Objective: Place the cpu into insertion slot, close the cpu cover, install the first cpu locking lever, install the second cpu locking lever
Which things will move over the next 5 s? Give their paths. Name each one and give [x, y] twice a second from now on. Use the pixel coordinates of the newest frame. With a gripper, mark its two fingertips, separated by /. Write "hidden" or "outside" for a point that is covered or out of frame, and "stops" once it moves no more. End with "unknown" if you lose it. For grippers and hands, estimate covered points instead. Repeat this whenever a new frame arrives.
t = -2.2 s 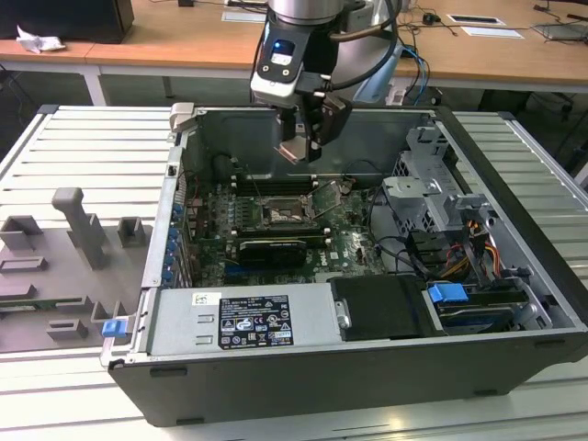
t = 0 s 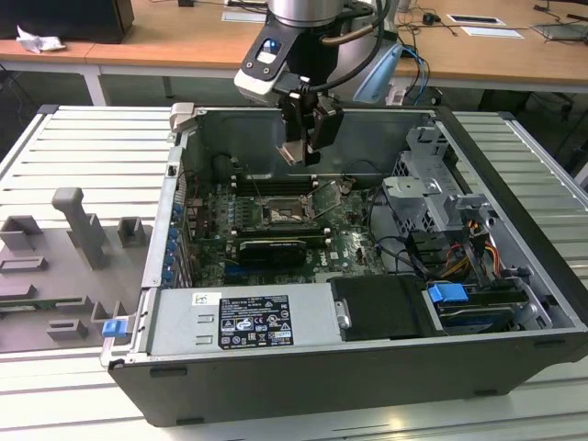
square silver cpu: [295, 151] [295, 152] [295, 152] [295, 154] [295, 156] [295, 160] [294, 163] [293, 164] [293, 166] stops
gripper: [309, 167]/[294, 148] [309, 168]/[295, 148] [308, 169]/[297, 149] [307, 170]/[297, 150] [306, 173]/[298, 153] [304, 176]/[297, 155] [303, 178]/[296, 158] [303, 179]/[296, 159] [303, 182]/[296, 162] [303, 185]/[296, 164] [302, 188]/[295, 167]

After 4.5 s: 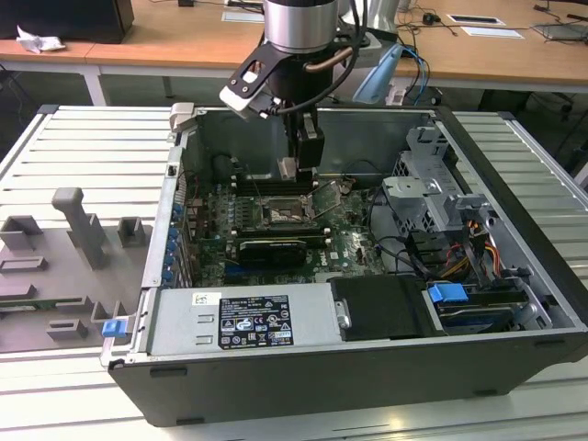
square silver cpu: [293, 168] [293, 170] [293, 172] [292, 173] [292, 175] [292, 177] [292, 179] [292, 181] [292, 183] [291, 186] [291, 189]
gripper: [303, 185]/[296, 164] [302, 188]/[295, 167] [301, 190]/[296, 169] [301, 191]/[296, 170] [301, 192]/[296, 171] [301, 193]/[296, 173] [300, 195]/[296, 174] [300, 197]/[295, 176] [299, 200]/[295, 179] stops

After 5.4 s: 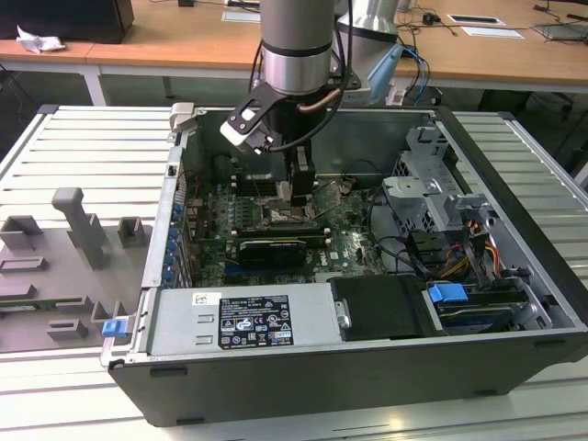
square silver cpu: [291, 191] [291, 193] [290, 196] [289, 198] [289, 199] [288, 200] [288, 201] [288, 201] [288, 202] [286, 205] [286, 207]
gripper: [298, 206]/[294, 186] [297, 209]/[293, 189] [296, 211]/[292, 190] [294, 214]/[291, 194] [294, 215]/[290, 195] [294, 215]/[290, 195] [293, 216]/[290, 196] [293, 216]/[289, 197] [292, 216]/[288, 197] [290, 218]/[287, 199] [289, 221]/[286, 202]

